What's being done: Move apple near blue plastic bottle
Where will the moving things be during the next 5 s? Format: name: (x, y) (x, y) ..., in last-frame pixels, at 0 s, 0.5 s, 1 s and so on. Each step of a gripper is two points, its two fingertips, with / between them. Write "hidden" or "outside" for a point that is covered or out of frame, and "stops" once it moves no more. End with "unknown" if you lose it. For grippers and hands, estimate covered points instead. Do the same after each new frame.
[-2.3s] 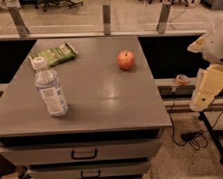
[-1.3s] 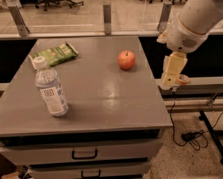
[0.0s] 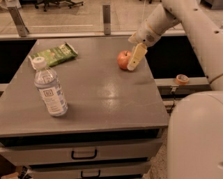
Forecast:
red apple: (126, 60) (126, 60) (126, 60) (124, 57) (123, 55) (120, 56) (109, 62) (99, 72) (93, 76) (87, 74) (84, 74)
robot gripper with yellow fingers: (130, 69)/(129, 40) (128, 69)/(129, 46) (125, 67)/(127, 53) (124, 65)/(124, 51) (122, 63)/(123, 49) (119, 64)/(119, 50) (109, 71)/(109, 56) (99, 81)/(98, 65) (93, 86)/(93, 69) (88, 85)/(87, 66) (85, 86)/(84, 65)

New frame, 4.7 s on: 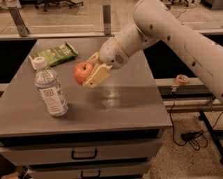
red apple: (85, 74) (84, 76) (84, 81) (80, 86) (78, 88) (78, 90) (79, 93) stops
robot gripper with yellow fingers: (86, 85)/(85, 65) (85, 88)/(84, 67) (85, 93)/(83, 72) (81, 97)/(80, 76) (79, 99)/(78, 78) (80, 101)/(76, 79) (84, 106)/(74, 80) (89, 105)/(80, 71) (105, 95)/(102, 48) (124, 83)/(124, 24) (137, 72)/(137, 13)

